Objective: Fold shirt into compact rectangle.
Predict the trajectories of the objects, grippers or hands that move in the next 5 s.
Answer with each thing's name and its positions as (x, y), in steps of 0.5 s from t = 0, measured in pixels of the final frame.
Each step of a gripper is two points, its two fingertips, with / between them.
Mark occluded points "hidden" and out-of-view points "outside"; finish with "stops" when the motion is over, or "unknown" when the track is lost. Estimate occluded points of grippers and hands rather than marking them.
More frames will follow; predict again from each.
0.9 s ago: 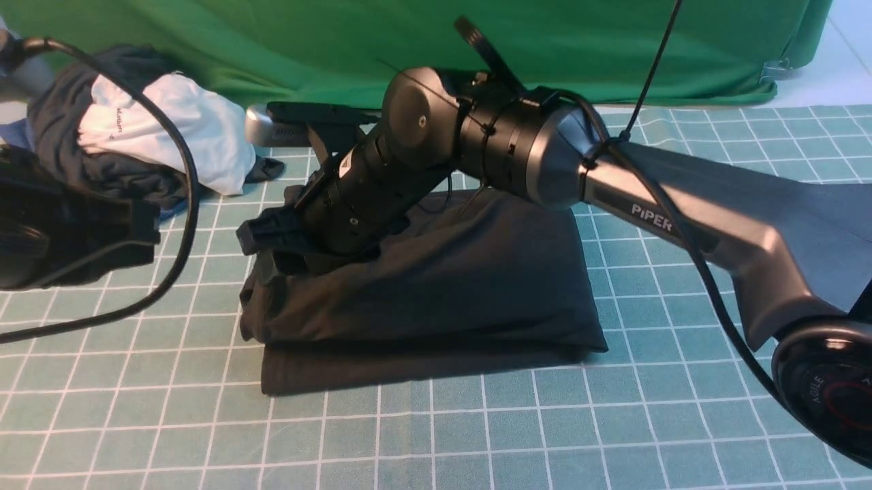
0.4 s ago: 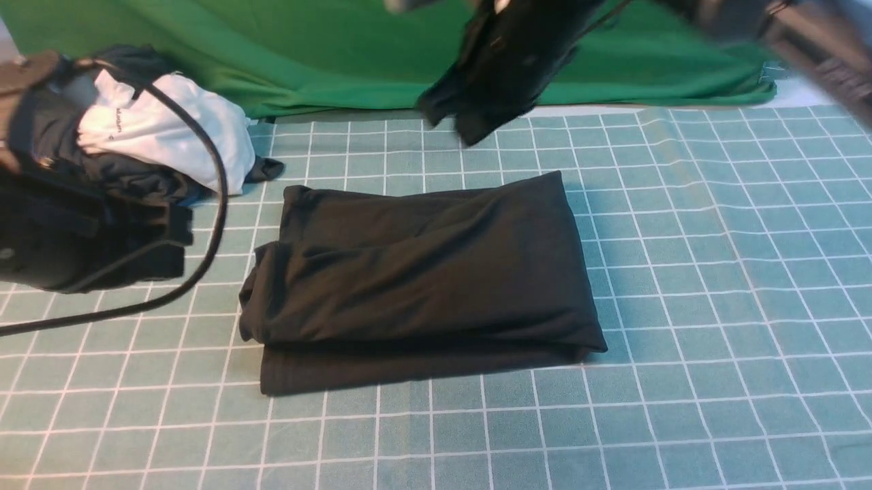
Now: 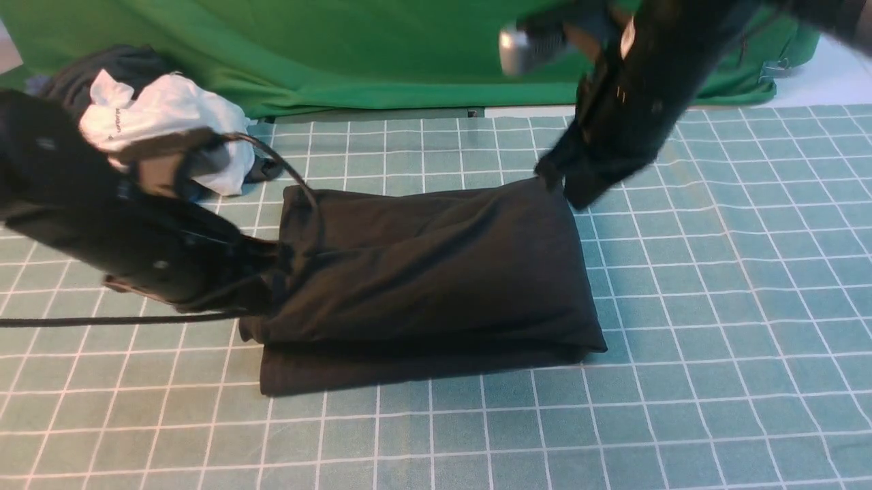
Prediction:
robot's left gripper: (265, 303)/(267, 303) (284, 345)/(286, 345) (260, 281)/(261, 281) (138, 196)/(140, 196) outside/(1, 326) (5, 294)/(7, 294) outside outside (21, 404)/(23, 404) (25, 415)/(27, 415) (25, 415)/(27, 415)
robot's right gripper: (553, 208)/(553, 208) (552, 321)/(552, 321) (581, 289)/(581, 289) (820, 57)/(820, 56) outside outside outside outside outside outside outside

